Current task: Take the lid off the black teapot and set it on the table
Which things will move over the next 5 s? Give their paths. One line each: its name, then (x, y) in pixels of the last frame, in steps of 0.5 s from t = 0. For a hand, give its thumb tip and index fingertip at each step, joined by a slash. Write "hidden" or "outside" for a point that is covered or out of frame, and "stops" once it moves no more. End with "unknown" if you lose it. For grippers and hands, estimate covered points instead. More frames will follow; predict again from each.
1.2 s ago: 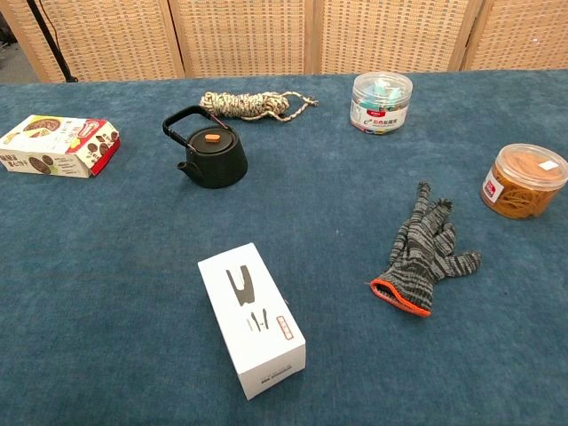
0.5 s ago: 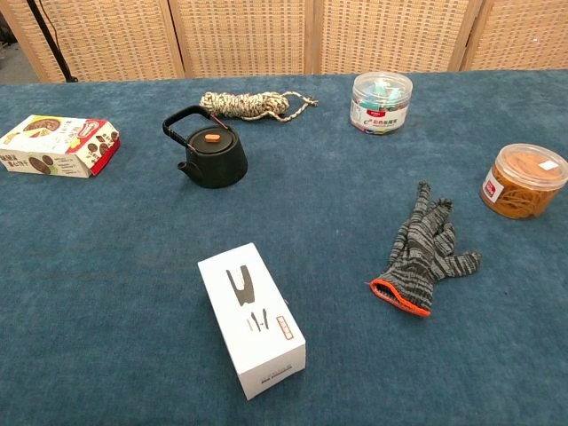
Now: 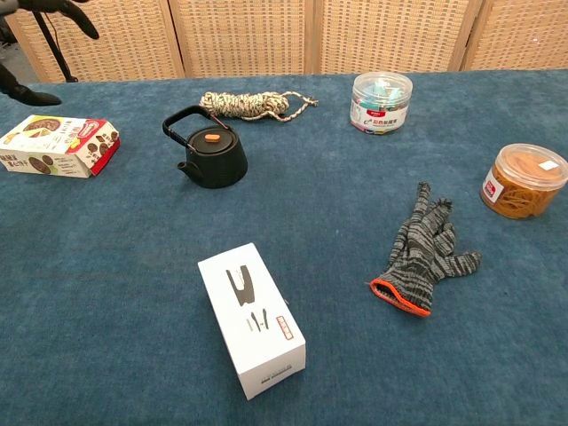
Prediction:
black teapot lid with orange knob: (212, 141) (212, 141) (212, 141) (212, 141) (212, 141) (212, 141) (213, 138) (213, 125) (195, 111) (143, 148) (124, 175)
five-fingered robot hand: (59, 101)/(97, 37) (125, 111)/(148, 85) (171, 126)/(188, 110) (190, 134)/(205, 121) (199, 143)/(212, 131) (207, 146)/(216, 134) (207, 142)/(215, 131) (205, 128)/(214, 116) (187, 114)/(196, 101) (132, 152)/(143, 138) (114, 181)/(123, 166)

